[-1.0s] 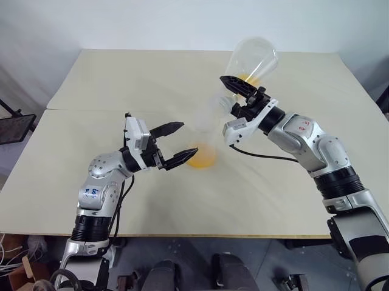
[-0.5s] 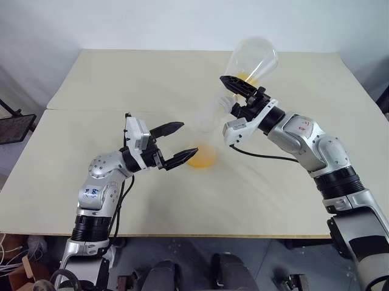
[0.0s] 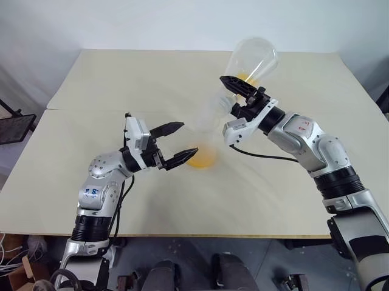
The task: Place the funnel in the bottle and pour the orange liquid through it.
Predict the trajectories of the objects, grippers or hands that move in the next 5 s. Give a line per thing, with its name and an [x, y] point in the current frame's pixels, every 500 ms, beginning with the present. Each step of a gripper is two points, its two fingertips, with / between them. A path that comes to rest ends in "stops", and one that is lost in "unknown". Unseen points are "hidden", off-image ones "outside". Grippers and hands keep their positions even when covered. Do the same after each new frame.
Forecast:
clear plastic pouring carafe: [246, 70] [247, 68] [247, 67] [247, 65] [247, 64] [247, 62] [246, 62] [247, 63] [247, 64] [247, 63] [261, 62]
right gripper: [219, 77]/[217, 98] [220, 75]/[218, 96] [221, 75]/[218, 96] [220, 75]/[218, 96] [220, 74]/[218, 95] [219, 73]/[218, 94] [219, 73]/[217, 94] [220, 74]/[218, 95] [219, 75]/[218, 96] [220, 75]/[218, 95] [241, 58]/[232, 79]

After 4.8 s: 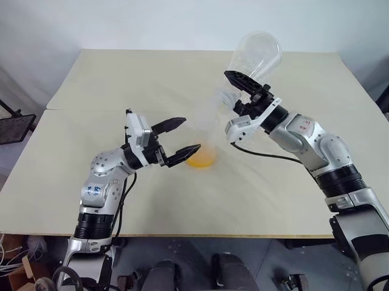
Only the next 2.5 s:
clear plastic pouring carafe: [250, 65] [277, 58] [287, 101] [294, 129] stops
left gripper: [186, 119]/[201, 144] [186, 119]/[201, 145] [184, 121]/[198, 148] [181, 123]/[194, 150] [170, 137]/[180, 164] [156, 150]/[165, 176]
right gripper: [224, 72]/[219, 94] [268, 36]/[252, 56] [276, 83]/[283, 87] [284, 112]/[308, 105] [292, 146]/[312, 129] [285, 189]/[294, 158]

